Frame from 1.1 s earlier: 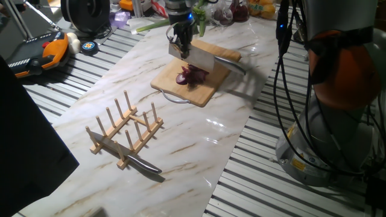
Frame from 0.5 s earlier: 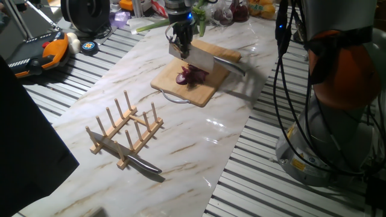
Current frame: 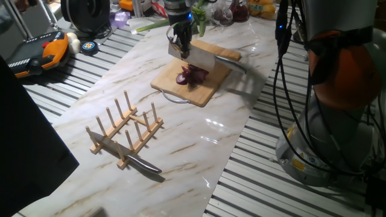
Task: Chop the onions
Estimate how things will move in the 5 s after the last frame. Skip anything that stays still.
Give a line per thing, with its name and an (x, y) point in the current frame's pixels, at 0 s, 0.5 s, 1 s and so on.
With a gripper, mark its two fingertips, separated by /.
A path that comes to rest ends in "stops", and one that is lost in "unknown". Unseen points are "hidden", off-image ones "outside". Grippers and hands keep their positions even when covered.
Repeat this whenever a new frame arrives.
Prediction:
steel cleaver: (201, 58) (201, 58) (200, 58) (199, 59) (196, 63) (190, 69) (181, 71) (171, 74) (163, 84) (154, 95) (150, 100)
gripper: (186, 56)/(186, 56) (186, 56)/(186, 55) (186, 56)/(186, 56) (184, 58)/(184, 57) (181, 61)/(182, 60) (177, 64)/(178, 64) (168, 67)/(168, 67) (154, 67)/(155, 66) (146, 75)/(146, 75) (134, 84)/(134, 83) (130, 92)/(130, 91)

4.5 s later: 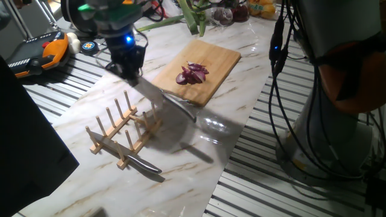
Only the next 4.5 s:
steel cleaver: (154, 95) (150, 100) (146, 105) (144, 109) (143, 112) stops
gripper: (134, 84)/(134, 83) (130, 92)/(130, 91) (127, 97)/(127, 97) (127, 104)/(127, 104) (127, 108)/(128, 108) (127, 110)/(129, 108) (128, 105)/(131, 103) (133, 91)/(136, 89) (136, 68)/(139, 65) (142, 66)/(149, 60)

